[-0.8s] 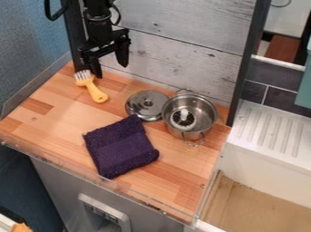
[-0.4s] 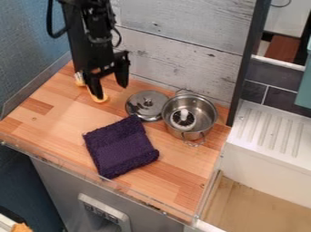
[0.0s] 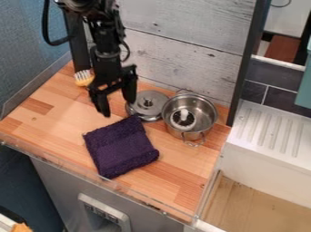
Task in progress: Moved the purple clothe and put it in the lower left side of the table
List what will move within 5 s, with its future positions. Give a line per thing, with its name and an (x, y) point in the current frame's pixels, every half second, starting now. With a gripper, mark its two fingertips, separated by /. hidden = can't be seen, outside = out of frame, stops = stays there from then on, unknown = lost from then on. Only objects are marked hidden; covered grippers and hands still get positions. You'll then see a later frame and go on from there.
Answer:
purple cloth: (121, 146) (120, 146) (120, 147) (115, 148) (102, 143) (88, 138) (67, 134) (48, 128) (38, 123) (34, 122) (35, 122)
black robot gripper: (107, 116)/(132, 103) (116, 139)/(142, 126) (120, 152)/(145, 138) (114, 155)/(139, 139) (102, 148)/(124, 132) (89, 141)/(109, 125) (67, 137)/(87, 121) (48, 130)/(66, 115) (37, 124)/(56, 109) (33, 122)/(53, 106) (32, 113)/(54, 97)

